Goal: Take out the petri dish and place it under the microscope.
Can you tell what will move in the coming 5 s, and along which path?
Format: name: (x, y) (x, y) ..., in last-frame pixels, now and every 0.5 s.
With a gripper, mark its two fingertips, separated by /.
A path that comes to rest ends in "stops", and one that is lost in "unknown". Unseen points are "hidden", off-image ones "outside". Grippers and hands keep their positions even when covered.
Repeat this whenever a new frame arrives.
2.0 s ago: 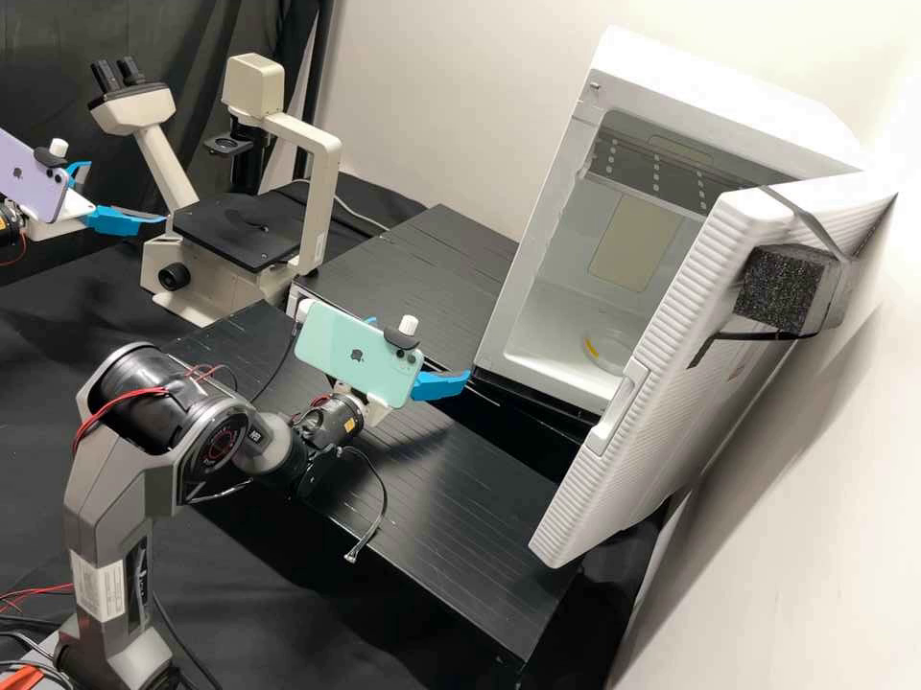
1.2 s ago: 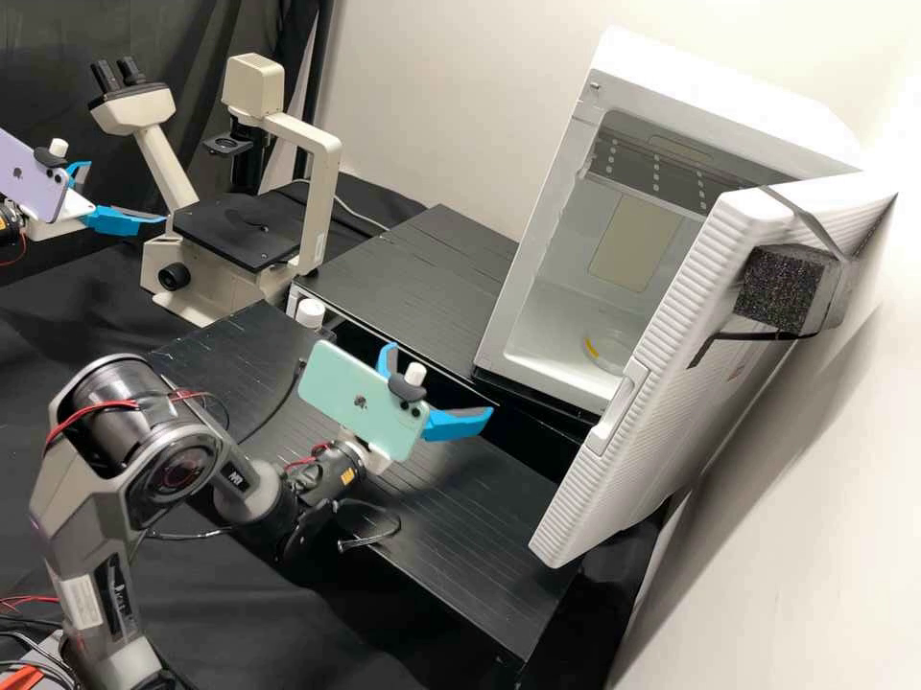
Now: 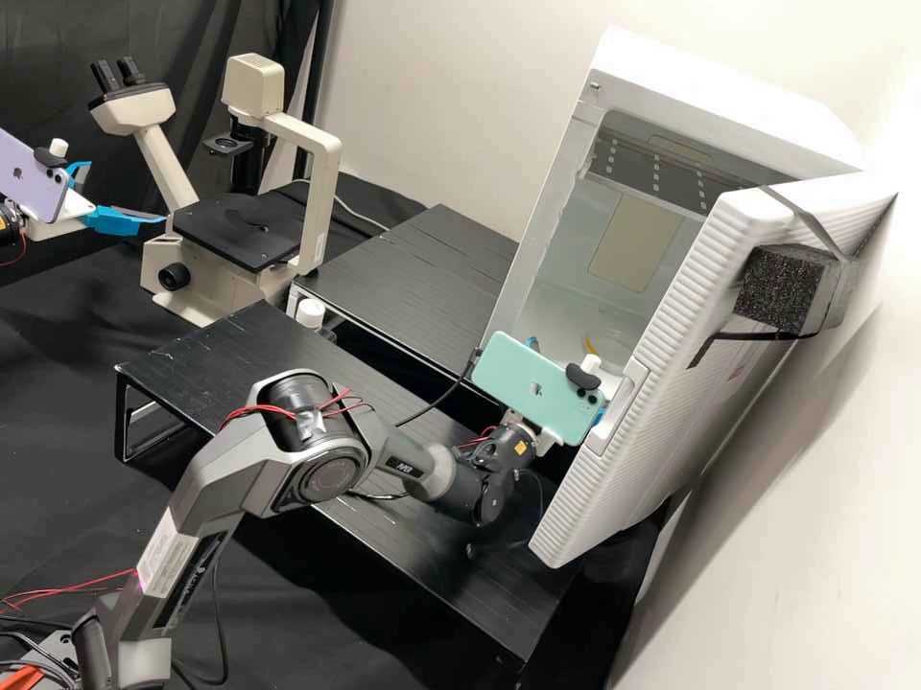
robot's right gripper: (632, 408)/(537, 343) (654, 394)/(555, 334) (660, 399)/(563, 344) (666, 393)/(569, 339) (662, 392)/(566, 339) (638, 377)/(579, 343) (638, 377)/(579, 343) (638, 377)/(580, 343) (638, 377)/(579, 343) (635, 384)/(577, 347) (640, 402)/(581, 362)

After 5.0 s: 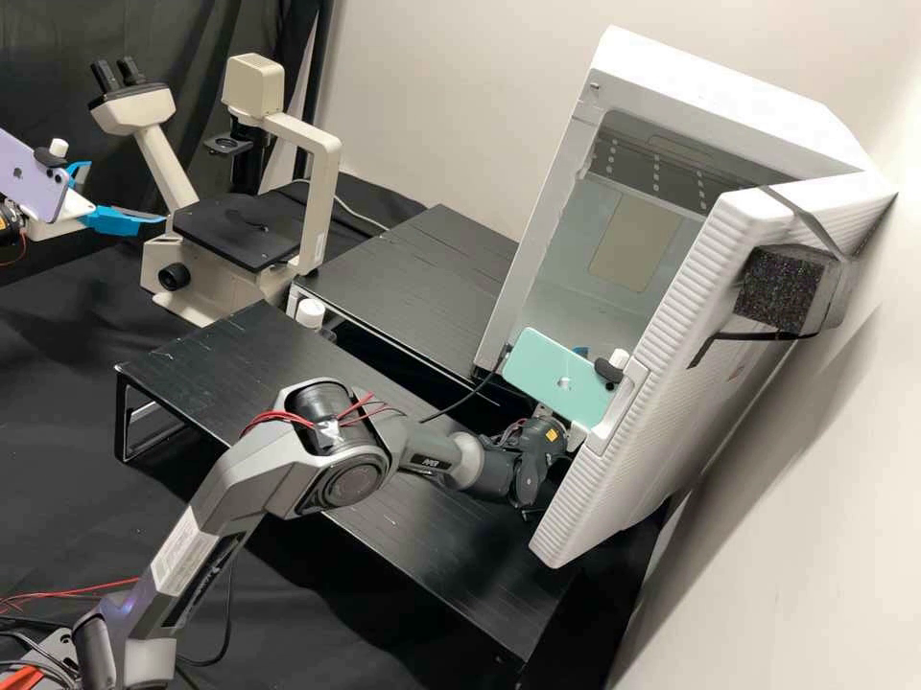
clear petri dish with yellow tape: hidden hidden (586, 378) (489, 337) (368, 286) hidden hidden hidden hidden hidden hidden
robot's right gripper: (640, 402)/(581, 362) (644, 408)/(585, 362) (625, 407)/(563, 359) (550, 382)/(481, 334) (399, 300)/(322, 272) (331, 258)/(256, 236) (301, 235)/(229, 217) (292, 231)/(225, 215) (287, 240)/(223, 226) (280, 225)/(216, 217) (288, 225)/(226, 217)

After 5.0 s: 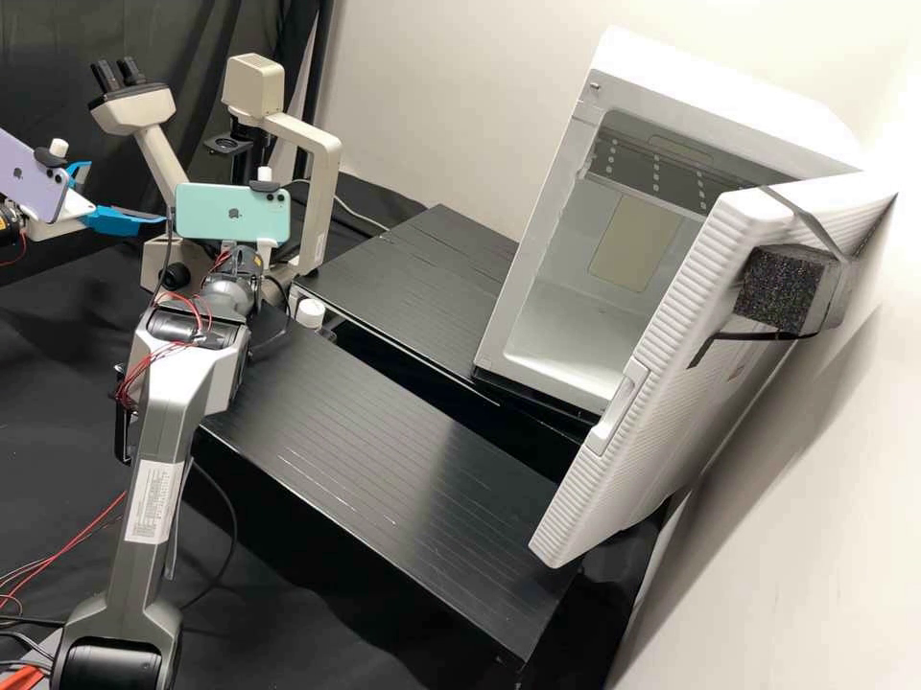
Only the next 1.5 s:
robot's right gripper: (288, 225)/(226, 217) (313, 234)/(217, 221) (312, 236)/(211, 217) (337, 238)/(221, 213)

